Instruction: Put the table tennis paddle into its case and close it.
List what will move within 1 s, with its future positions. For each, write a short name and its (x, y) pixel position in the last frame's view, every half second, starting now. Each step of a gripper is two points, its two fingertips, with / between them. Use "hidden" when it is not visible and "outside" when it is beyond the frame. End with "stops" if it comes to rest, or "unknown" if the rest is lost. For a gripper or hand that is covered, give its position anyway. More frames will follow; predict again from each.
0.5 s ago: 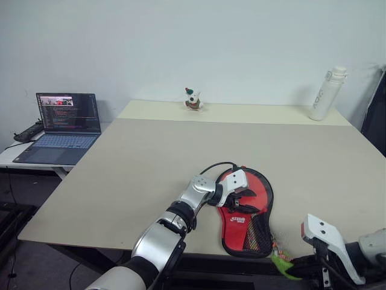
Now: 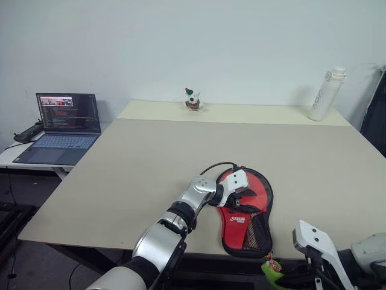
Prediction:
red and black paddle case: (245, 211) (245, 211) (235, 208)
green zipper pull charm: (273, 274) (267, 269) (263, 271)
left gripper: (261, 210)/(258, 212) (261, 210)/(258, 211) (207, 173)/(211, 186)
right gripper: (279, 274)/(275, 282) (272, 264)/(271, 285) (265, 192)/(262, 205)

